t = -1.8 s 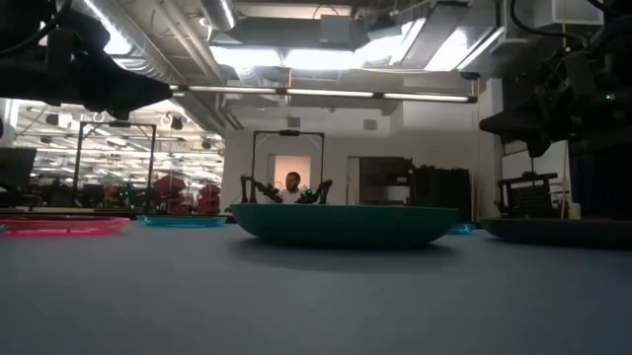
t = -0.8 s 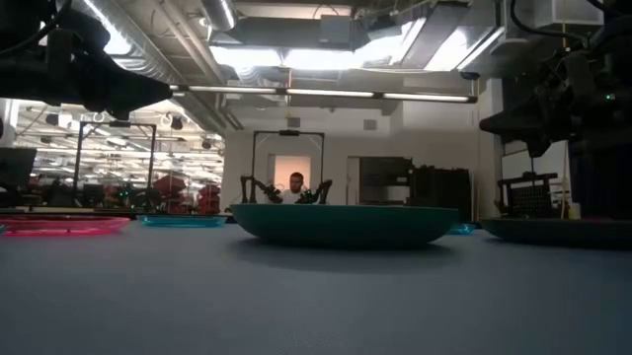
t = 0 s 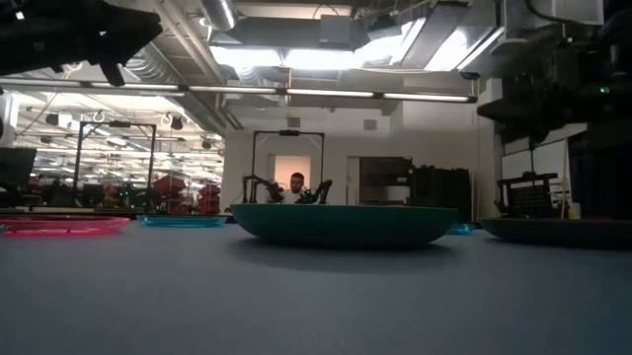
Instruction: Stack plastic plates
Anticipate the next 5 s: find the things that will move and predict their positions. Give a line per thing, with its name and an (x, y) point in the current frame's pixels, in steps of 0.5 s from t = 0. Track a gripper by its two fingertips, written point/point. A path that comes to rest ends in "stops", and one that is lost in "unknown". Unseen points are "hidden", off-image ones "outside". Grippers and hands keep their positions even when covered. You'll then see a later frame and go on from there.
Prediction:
dark grey plate: (565, 232) (565, 232) (565, 232) (565, 232) (565, 232) (565, 232) (565, 232) (563, 232) (560, 232) (552, 227) (520, 193)
robot's left gripper: (161, 26)/(159, 18) (180, 41)/(180, 35) (229, 56)/(230, 52) (246, 72)/(248, 67) (251, 92)/(252, 87) stops
robot's right gripper: (478, 110)/(478, 110) (479, 88)/(479, 88) (474, 99)/(474, 99) (474, 104)/(474, 104) (460, 130)/(465, 136) (486, 173)/(486, 173) (493, 205)/(484, 202) (497, 223)/(485, 220) (496, 231)/(492, 230) (496, 220)/(496, 220) (482, 175)/(482, 175)

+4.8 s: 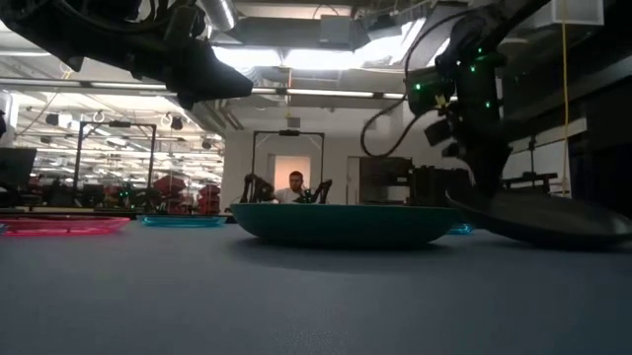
dark grey plate: (542, 219) (488, 153) (397, 126) (366, 160) (348, 179) hidden hidden hidden hidden hidden hidden
robot's left gripper: (251, 91)/(252, 87) (251, 92)/(252, 87) (251, 92)/(252, 87) (251, 92)/(252, 87) (251, 92)/(252, 87) (251, 92)/(252, 87) (251, 92)/(252, 87) (248, 81)/(248, 75) (248, 77)/(247, 69) (255, 85)/(253, 76) (253, 81)/(251, 71)
robot's right gripper: (486, 194)/(486, 194) (454, 144)/(454, 145) (394, 136)/(394, 136) (360, 159)/(360, 159) (357, 195)/(357, 195) (355, 193)/(354, 195) (378, 156)/(374, 162) (446, 147)/(438, 152) (553, 177)/(540, 184) outside outside

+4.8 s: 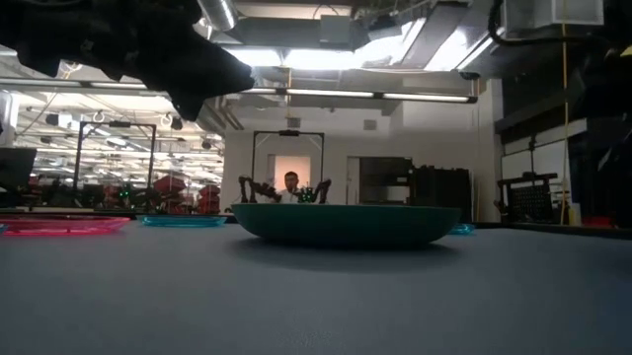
opaque pink plate: hidden hidden hidden (624, 237) (620, 239) (609, 200) (587, 102) (534, 81) (460, 112) (387, 142) (355, 164)
robot's left gripper: (253, 82)/(251, 72) (255, 76)/(253, 65) (254, 73)/(252, 62) stops
robot's right gripper: outside outside outside outside outside outside (593, 145)/(593, 145) (472, 101)/(472, 101) (413, 115)/(413, 115) (385, 143)/(385, 143) (365, 154)/(365, 154)

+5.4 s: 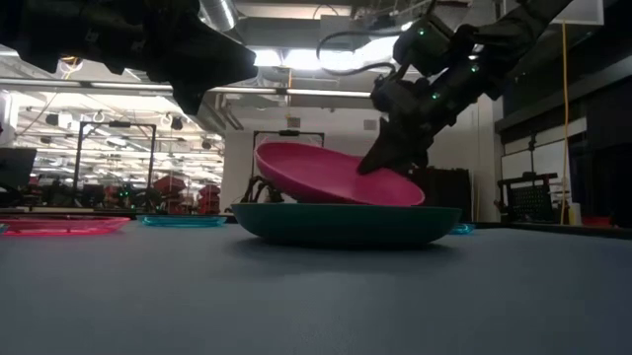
opaque pink plate: (339, 180) (338, 189) (338, 197) (338, 204) (348, 208) stops
robot's left gripper: (257, 70)/(256, 60) (257, 70)/(256, 60) (257, 70)/(256, 60) (257, 70)/(256, 60) (257, 71)/(256, 61) (257, 71)/(256, 61) (271, 75)/(270, 59) (248, 92)/(245, 75) (226, 129)/(231, 120) (102, 179)/(97, 178) (59, 217)/(50, 230)
robot's right gripper: (358, 168)/(358, 168) (359, 178)/(359, 178) (369, 192)/(369, 192) (358, 204)/(358, 204) (358, 204)/(360, 206) (363, 158)/(365, 163) (420, 106)/(416, 114) (451, 79)/(444, 88) (452, 94)/(445, 103) (446, 118)/(439, 124) (444, 121)/(438, 127)

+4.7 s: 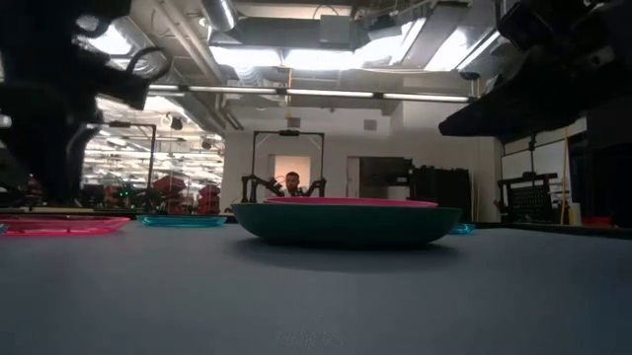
translucent pink plate: (62, 226) (68, 223) (73, 220) (79, 217) (187, 151) (294, 113) (342, 167) (347, 194) hidden hidden hidden
robot's left gripper: (74, 197)/(64, 203) (61, 222)/(53, 236) (65, 226)/(63, 230) (80, 215)/(80, 215) (174, 139)/(174, 139) (277, 89)/(277, 89) (326, 162)/(326, 162) (329, 194)/(329, 194) (322, 180)/(317, 189) (265, 116)/(257, 115) outside
robot's right gripper: (445, 122)/(439, 128) (444, 121)/(438, 127) (443, 116)/(437, 123) (442, 113)/(436, 120) (438, 111)/(434, 119) (438, 111)/(434, 119) (439, 117)/(436, 125) (440, 121)/(436, 128) stops

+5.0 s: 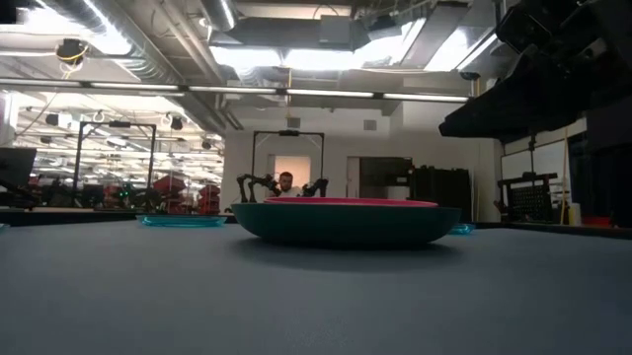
translucent blue plate: (2, 229) (2, 229) (2, 229) (2, 222) (22, 215) (83, 152) (230, 101) (336, 107) (348, 151) (352, 185) (349, 201)
robot's left gripper: outside outside outside outside outside outside (210, 64)/(210, 64) (321, 90)/(321, 90) (329, 150)/(329, 150) (331, 168)/(331, 168) (317, 125)/(311, 125)
robot's right gripper: (443, 122)/(438, 129) (443, 122)/(438, 129) (443, 127)/(439, 134) (442, 127)/(438, 134) (442, 127)/(438, 133) (442, 127)/(438, 133) (442, 127)/(438, 133) (443, 129)/(438, 133) (458, 137)/(452, 144) stops

